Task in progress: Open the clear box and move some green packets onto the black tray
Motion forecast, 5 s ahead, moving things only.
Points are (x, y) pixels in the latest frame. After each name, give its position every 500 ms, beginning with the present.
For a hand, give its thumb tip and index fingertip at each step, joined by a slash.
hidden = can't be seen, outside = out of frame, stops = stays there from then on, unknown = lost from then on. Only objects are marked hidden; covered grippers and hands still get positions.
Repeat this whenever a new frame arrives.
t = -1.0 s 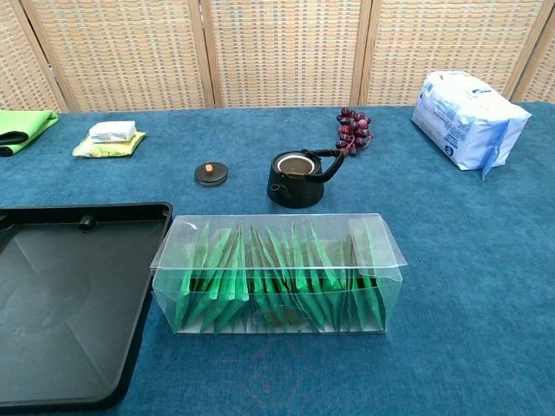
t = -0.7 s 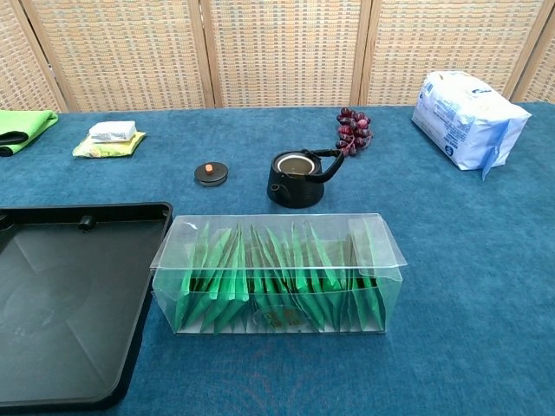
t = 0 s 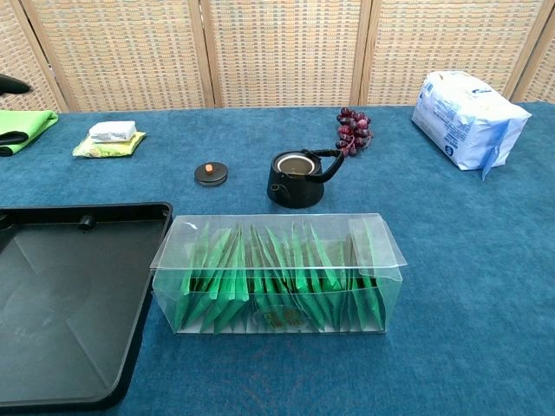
clear plastic box: (278, 272) (278, 272) (278, 272) (280, 267) (280, 255) (280, 241) (279, 235) (276, 236) (266, 236) (255, 239) (250, 246)
green packet: (259, 276) (259, 276) (259, 276) (266, 274) (267, 272) (265, 274) (263, 267) (261, 264) (250, 271) (235, 271) (231, 275)
green packet: (270, 276) (270, 276) (270, 276) (277, 274) (278, 272) (275, 274) (274, 267) (271, 264) (261, 271) (246, 271) (243, 275)
green packet: (280, 276) (280, 276) (280, 276) (289, 274) (289, 272) (286, 274) (285, 267) (281, 264) (271, 271) (258, 271) (254, 275)
green packet: (290, 276) (290, 276) (290, 276) (297, 273) (297, 272) (293, 273) (293, 266) (289, 263) (278, 270) (265, 270) (261, 273)
five-fingered robot hand: (0, 204)/(31, 88) (187, 263)/(272, 153) (258, 289)/(333, 202) (274, 255)/(322, 194) (270, 205)/(307, 163) (248, 171)/(272, 147) (231, 170)/(237, 170) (224, 173)/(228, 176) (217, 169)/(221, 173) (206, 169)/(220, 155) (194, 176)/(233, 113)

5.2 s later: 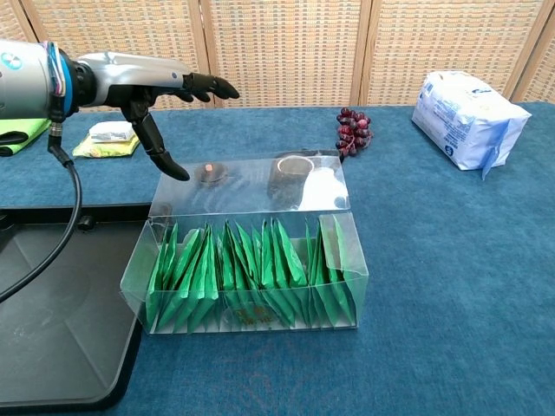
green packet: (230, 276) (230, 276) (230, 276) (230, 276) (231, 277) (232, 278) (234, 274) (230, 242) (219, 184) (175, 134) (54, 178)
green packet: (241, 276) (241, 276) (241, 276) (241, 276) (241, 277) (243, 278) (244, 274) (242, 243) (233, 185) (187, 130) (66, 173)
green packet: (252, 276) (252, 276) (252, 276) (252, 276) (253, 277) (254, 278) (256, 274) (254, 242) (246, 184) (197, 122) (75, 165)
green packet: (259, 275) (259, 275) (259, 275) (259, 275) (259, 275) (260, 275) (260, 267) (256, 224) (250, 162) (191, 111) (70, 154)
five-fingered robot hand: (189, 179)/(238, 96) (191, 214)/(245, 167) (203, 248)/(244, 213) (215, 251)/(244, 227) (224, 246)/(242, 236) (229, 245)/(239, 244) (232, 238)/(235, 238) (230, 196)/(232, 190) (212, 134)/(215, 126) (142, 88)/(145, 80) (33, 133)/(34, 126)

